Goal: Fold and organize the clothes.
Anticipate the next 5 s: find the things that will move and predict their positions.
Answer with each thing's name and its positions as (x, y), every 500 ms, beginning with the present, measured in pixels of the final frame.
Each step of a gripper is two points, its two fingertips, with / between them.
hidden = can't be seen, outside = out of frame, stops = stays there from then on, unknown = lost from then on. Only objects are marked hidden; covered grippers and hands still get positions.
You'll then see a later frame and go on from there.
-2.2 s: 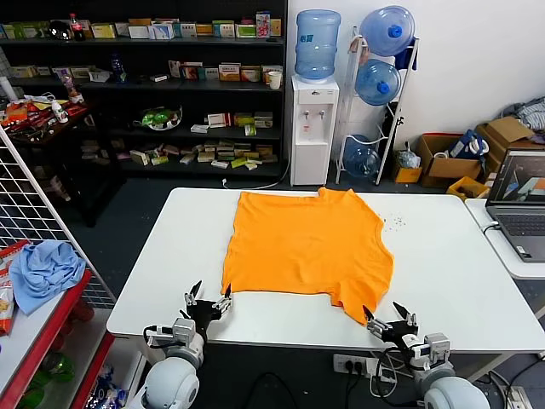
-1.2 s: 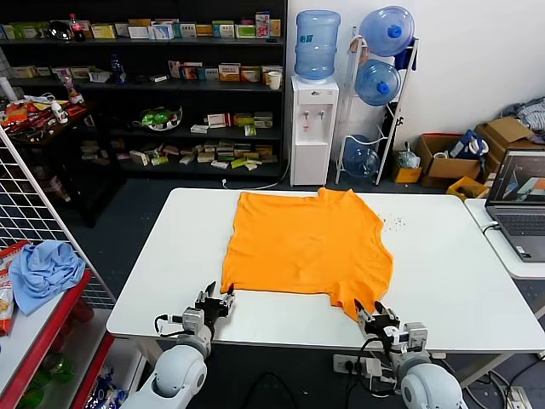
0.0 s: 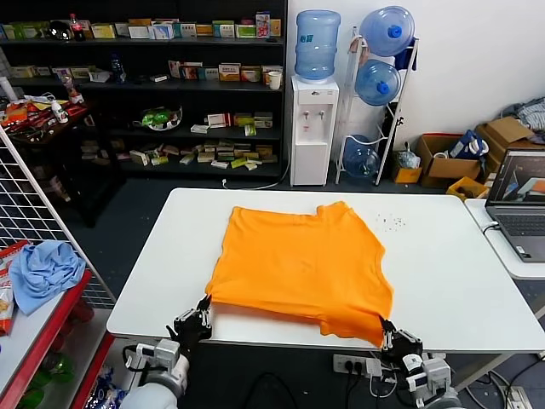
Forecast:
orange T-shirt: (303, 268) (304, 265) (303, 257) (302, 254) (302, 254) (303, 255) (304, 259) (305, 266) (306, 273) stops
robot's left gripper: (209, 297)/(211, 298) (213, 289)/(215, 289) (220, 272)/(222, 273) (218, 269)/(227, 272) (205, 278)/(231, 284) (211, 283)/(228, 286) (214, 290)/(216, 290) (211, 303)/(213, 304) (203, 303)/(221, 307) (206, 264)/(235, 270) (216, 230)/(243, 234)
robot's right gripper: (387, 319)/(384, 320) (391, 298)/(388, 299) (385, 268)/(382, 268) (382, 261)/(372, 264) (401, 282)/(372, 288) (397, 294)/(382, 297) (398, 302)/(395, 303) (403, 313)/(399, 314) (411, 302)/(389, 307) (409, 258)/(379, 262) (391, 228)/(365, 229)

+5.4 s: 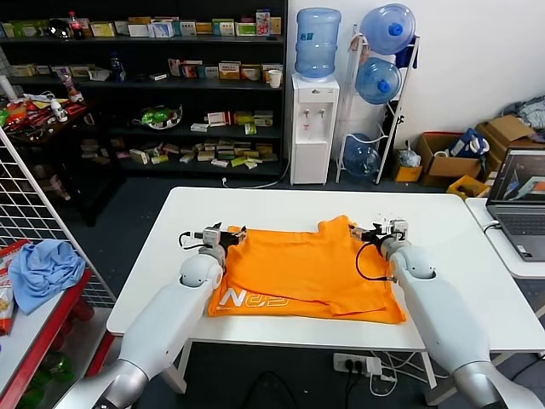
orange T-shirt: (307, 274) (306, 274) (302, 271) (300, 272) (299, 285) (302, 289) (302, 289) (302, 289) (281, 287) (249, 283) (232, 279)
robot's left gripper: (221, 225)/(246, 228) (225, 232)/(243, 235) (232, 236)/(236, 237) (226, 234)/(228, 235) (215, 259)/(217, 260) (213, 278)/(224, 280) (211, 285)/(238, 288) (213, 290)/(227, 291) (219, 292)/(221, 292) (164, 284)/(166, 284) (157, 266)/(159, 266)
robot's right gripper: (376, 226)/(351, 227) (360, 231)/(348, 231) (355, 229)/(353, 229) (362, 229)/(360, 229) (379, 265)/(377, 265) (389, 283)/(379, 285) (397, 282)/(369, 288) (395, 282)/(364, 289) (393, 282)/(362, 289) (395, 277)/(363, 283) (397, 276)/(365, 281)

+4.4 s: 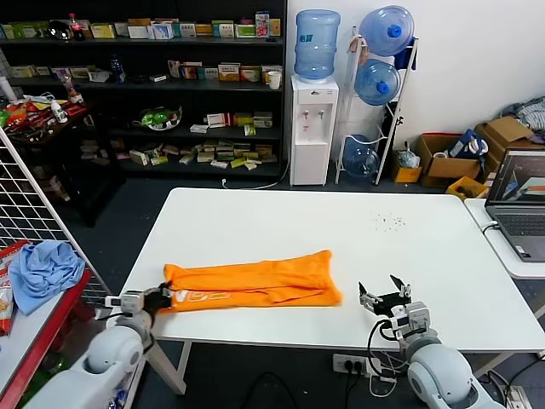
orange T-shirt: (252, 284) (232, 279) (250, 277) (262, 276) (265, 276) (266, 277) (267, 277) (268, 277) (262, 276) (200, 270) (132, 257)
robot's left gripper: (175, 286)/(177, 286) (149, 268)/(151, 268) (215, 264)/(217, 264) (274, 261)/(276, 261) (286, 256)/(302, 254) (224, 266)/(252, 266) (217, 277)/(242, 277) (228, 278)/(246, 278) (234, 277)/(237, 277) (183, 270)/(185, 271) (97, 245)/(100, 247)
robot's right gripper: (395, 278)/(363, 284) (396, 276)/(364, 282) (402, 273)/(369, 278) (407, 271)/(375, 276) (403, 270)/(371, 275) (399, 273)/(368, 279) (406, 276)/(375, 282) (408, 274)/(376, 280) (405, 274)/(373, 279) (392, 269)/(361, 275) (385, 267)/(354, 273)

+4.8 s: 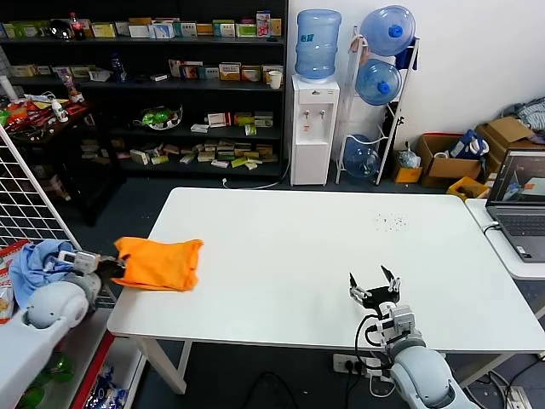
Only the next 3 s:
orange T-shirt: (158, 264) (102, 250) (136, 256) (171, 262) (205, 262) (238, 262) (272, 262)
robot's left gripper: (135, 260)/(138, 260) (79, 234)/(82, 235) (136, 244)/(140, 245) (197, 259)/(200, 260) (270, 260)/(273, 260) (298, 252)/(309, 251) (258, 255)/(287, 259)
robot's right gripper: (387, 269)/(355, 275) (385, 266)/(353, 272) (389, 271)/(357, 277) (395, 270)/(363, 276) (408, 273)/(375, 278) (420, 273)/(386, 277) (423, 271)/(389, 275)

